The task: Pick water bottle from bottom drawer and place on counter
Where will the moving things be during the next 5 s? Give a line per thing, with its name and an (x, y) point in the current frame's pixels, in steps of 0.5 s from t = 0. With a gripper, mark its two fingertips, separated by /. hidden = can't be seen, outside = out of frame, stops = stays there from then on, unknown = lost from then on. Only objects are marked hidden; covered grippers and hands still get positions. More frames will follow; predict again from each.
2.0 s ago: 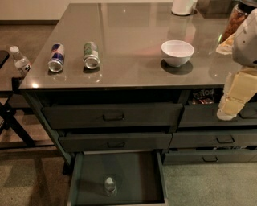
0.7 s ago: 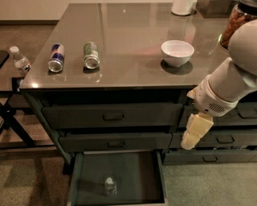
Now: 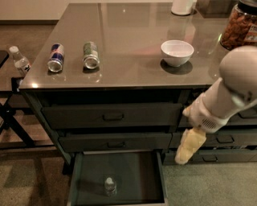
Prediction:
robot gripper: (179, 162)/(184, 113) (168, 186)/(173, 143) (160, 198)/(165, 159) (154, 204)/(158, 167) (149, 204)/(154, 174) (145, 204)/(150, 179) (141, 204)/(146, 185) (137, 204)/(144, 183) (132, 204)/(142, 181) (128, 204)/(139, 180) (124, 204)/(135, 182)

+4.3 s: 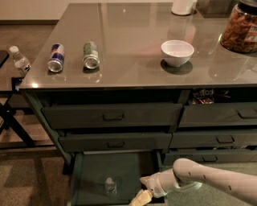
robot gripper: (129, 204)/(141, 179) (125, 204)/(137, 181) (121, 204)/(133, 183) (117, 204)/(129, 183) (114, 203)/(127, 180) (111, 201)/(124, 178) (107, 198)/(119, 173) (104, 196)/(116, 171) (102, 192)/(111, 172) (103, 187)/(108, 176) (102, 185)/(106, 176)

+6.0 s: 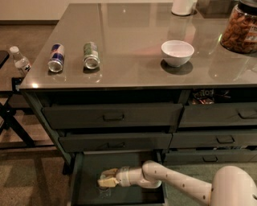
clear plastic water bottle: (104, 186) (105, 183) (106, 181) (109, 173) (113, 165) (116, 159) (119, 154) (120, 152) (120, 149) (118, 140) (118, 137)
robot gripper: (99, 183)/(102, 174) (99, 180)/(103, 171) (99, 177)/(103, 168) (102, 169)/(106, 159) (105, 161)/(109, 151) (108, 154)/(112, 144) (110, 150)/(114, 140) (110, 146)/(114, 136) (110, 143)/(114, 133) (108, 133)/(113, 122) (108, 130)/(113, 119)

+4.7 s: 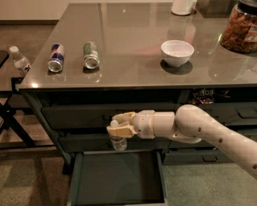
clear plastic water bottle: (118, 136) (119, 134) (122, 123) (125, 115) (125, 109) (125, 97) (127, 78) (129, 69) (130, 57) (130, 44) (129, 38)
robot gripper: (108, 130)/(113, 119) (109, 127)/(114, 116) (112, 116)/(117, 104) (114, 107)/(119, 95) (113, 101)/(118, 89) (113, 88)/(118, 75) (112, 68)/(117, 54) (112, 60)/(118, 44) (114, 46)/(120, 31) (116, 30)/(122, 17) (116, 23)/(122, 11)

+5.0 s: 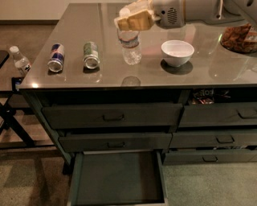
clear plastic water bottle: (129, 38) (132, 31) (136, 24) (135, 27) (133, 31) (130, 33) (128, 32) (127, 37) (127, 41) (128, 43) (130, 45)
robot gripper: (116, 23)/(122, 11) (121, 14)/(126, 5) (126, 5)/(130, 0) (125, 7)/(129, 0) (124, 9)/(128, 1) (121, 12)/(125, 4) (118, 11)/(123, 4) (118, 16)/(123, 9) (118, 19)/(122, 12) (120, 22)/(124, 15) (123, 24)/(126, 18)

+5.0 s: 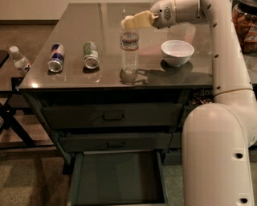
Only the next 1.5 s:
robot gripper: (123, 24)/(126, 18) (123, 24)/(126, 18) (123, 26)/(129, 19) (123, 28)/(132, 20)

